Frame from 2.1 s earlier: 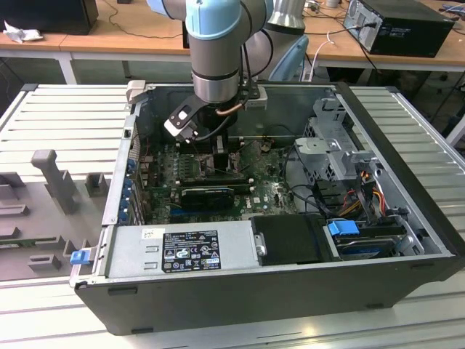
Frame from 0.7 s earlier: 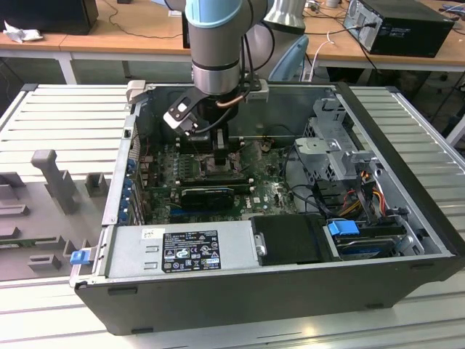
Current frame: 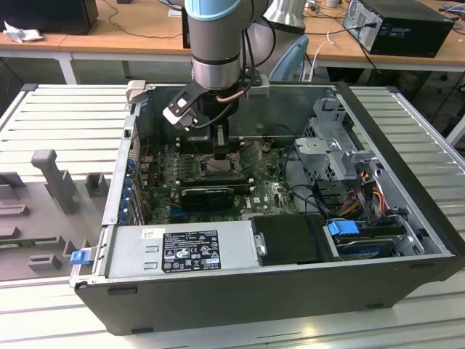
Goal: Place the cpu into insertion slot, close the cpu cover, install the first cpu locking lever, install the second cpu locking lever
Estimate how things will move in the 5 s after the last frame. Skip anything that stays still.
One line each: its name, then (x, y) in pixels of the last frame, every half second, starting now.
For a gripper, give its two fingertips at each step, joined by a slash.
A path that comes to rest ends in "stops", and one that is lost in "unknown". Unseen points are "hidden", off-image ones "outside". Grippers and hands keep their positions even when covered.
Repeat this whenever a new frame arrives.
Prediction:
gripper: (220, 159)/(220, 159) (220, 157)/(220, 156) (227, 156)/(227, 155) (227, 153)/(227, 153) (227, 152)/(227, 152) (230, 152)/(230, 152) (230, 150)/(230, 150) (230, 148)/(230, 147) (234, 148)/(234, 147) stops

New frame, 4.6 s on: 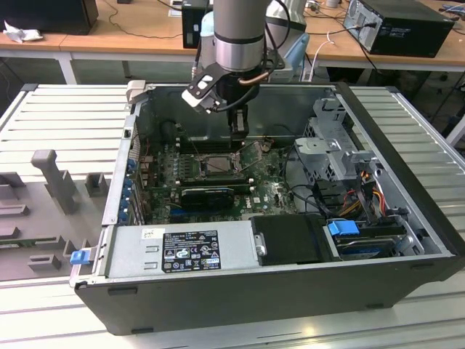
gripper: (236, 148)/(236, 147) (238, 148)/(238, 147) (239, 146)/(239, 145) (243, 145)/(243, 145) (244, 145)/(244, 145) (247, 145)/(247, 145) (248, 144)/(248, 144) (249, 142)/(249, 142) (252, 142)/(252, 142) (256, 143)/(256, 142) (259, 145)/(259, 145)

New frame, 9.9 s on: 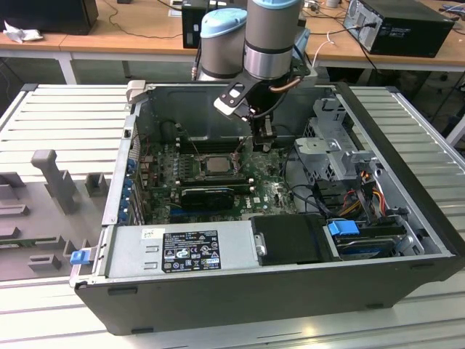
gripper: (257, 151)/(257, 151) (256, 151)/(256, 151) (255, 151)/(255, 151) (254, 151)/(254, 151) (253, 151)/(253, 151) (252, 151)/(252, 151) (251, 151)/(251, 151) (249, 151)/(249, 151) (248, 151)/(248, 151) stops

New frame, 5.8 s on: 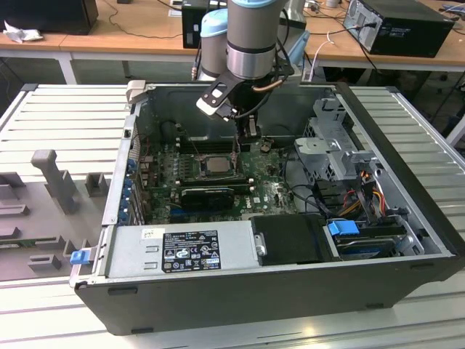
metal CPU socket cover: (235, 151) (223, 161) (219, 165) stops
gripper: (243, 151)/(243, 151) (242, 151)/(241, 151) (237, 152)/(237, 151) (232, 154)/(232, 154) (229, 155)/(229, 155) (228, 155)/(228, 155) (227, 155)/(227, 155) (226, 155)/(226, 155) (221, 156)/(221, 155) stops

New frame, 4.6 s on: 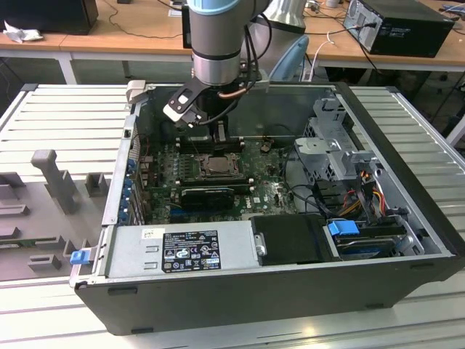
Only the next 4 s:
gripper: (218, 156)/(218, 155) (218, 155)/(218, 155) (218, 154)/(218, 154) (218, 153)/(218, 152) (218, 151)/(218, 151) (218, 149)/(218, 149) (218, 147)/(218, 147) stops

